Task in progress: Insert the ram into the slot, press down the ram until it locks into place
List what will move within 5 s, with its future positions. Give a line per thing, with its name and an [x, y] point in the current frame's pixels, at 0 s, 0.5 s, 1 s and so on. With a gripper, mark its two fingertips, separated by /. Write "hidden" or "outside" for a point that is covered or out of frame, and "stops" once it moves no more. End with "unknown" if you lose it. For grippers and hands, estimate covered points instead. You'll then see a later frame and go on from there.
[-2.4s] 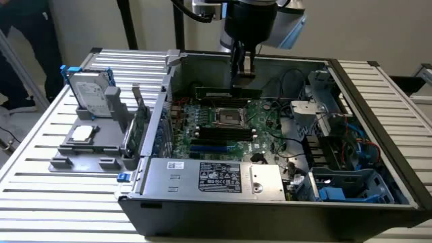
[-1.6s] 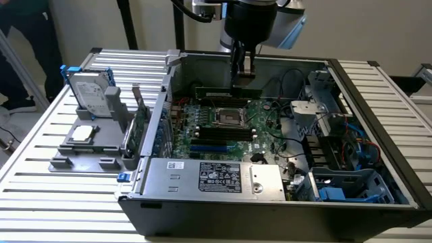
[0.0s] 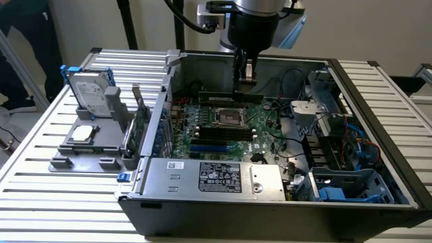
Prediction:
green RAM stick: [231, 98] [232, 101] [232, 104] [233, 107] [233, 109] [232, 112] [231, 115] [230, 117] [229, 120] [228, 123] [227, 126]
gripper: [239, 90]/[239, 90] [239, 93]/[239, 94] [239, 96]/[240, 97] [240, 99]/[240, 100] [239, 102]/[239, 103] [238, 105]/[238, 105] [237, 107]/[237, 108] [236, 110]/[236, 111] [235, 112]/[235, 113] [233, 114]/[233, 115] [232, 117]/[232, 117]

